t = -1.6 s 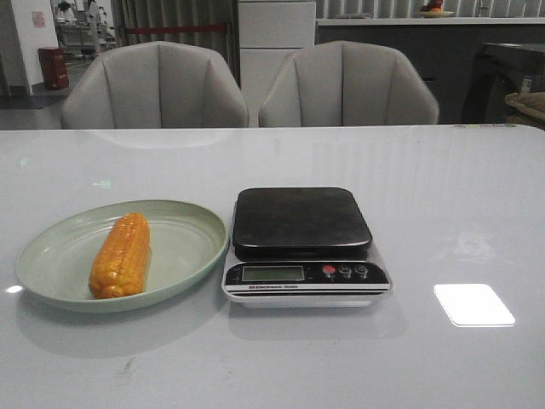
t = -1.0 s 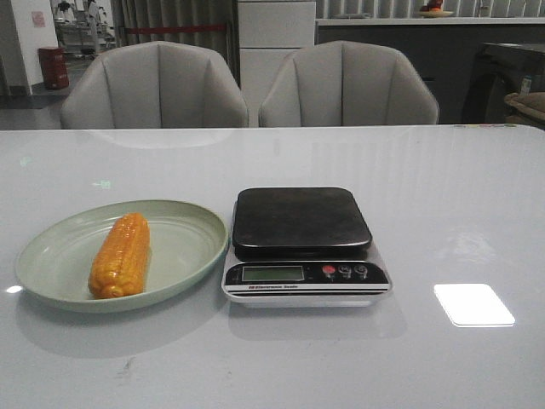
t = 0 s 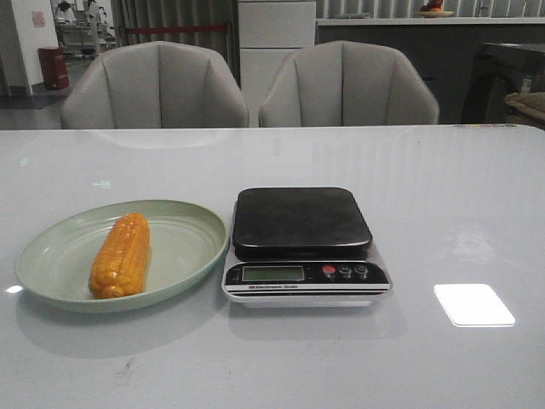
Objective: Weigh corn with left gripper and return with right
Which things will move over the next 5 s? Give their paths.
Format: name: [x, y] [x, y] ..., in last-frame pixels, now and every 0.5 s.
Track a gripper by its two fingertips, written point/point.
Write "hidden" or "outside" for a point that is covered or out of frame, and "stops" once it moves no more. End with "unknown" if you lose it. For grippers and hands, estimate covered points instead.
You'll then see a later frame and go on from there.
orange corn cob: [121, 256] [121, 256] [121, 256] [121, 256] [121, 256] [121, 256] [149, 218] [203, 164] [236, 183] [269, 202] [285, 211]
robot's left gripper: outside outside outside outside [83, 176]/[142, 173] [106, 265]/[162, 268] [150, 251]/[180, 250] [228, 167]/[257, 165] [286, 218]/[319, 217] [271, 217]/[331, 217] [129, 132]/[191, 125]

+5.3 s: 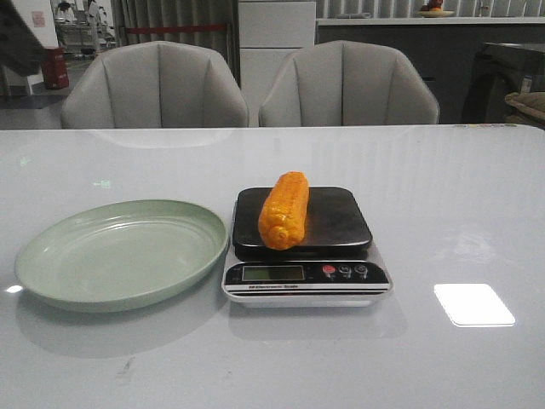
orange corn cob: [284, 211] [284, 211] [284, 211] [284, 211] [284, 211] [284, 211] [284, 211] [284, 211] [275, 201] [266, 190] [175, 224]
robot's left gripper: outside/[34, 87] outside outside outside outside outside outside outside outside outside outside
robot's right gripper: outside outside outside outside outside outside [414, 68]/[489, 91] [263, 137]/[330, 147] [249, 214]/[309, 219] [244, 212]/[287, 216] [103, 208]/[155, 212]

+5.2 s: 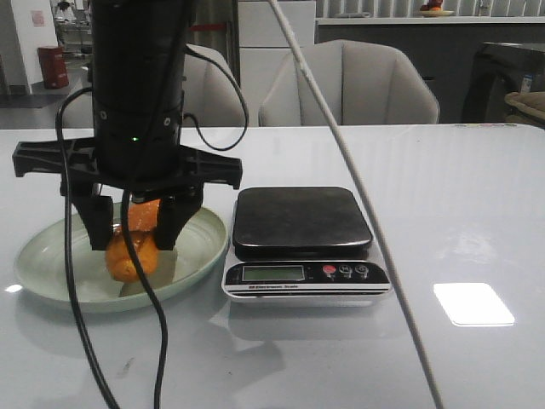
orange corn cob: [135, 239] [131, 256] stops
robot's right gripper: [107, 249]/[159, 251] [127, 168]/[187, 174] [311, 49]/[368, 55] [518, 19]/outside outside outside outside outside outside outside outside

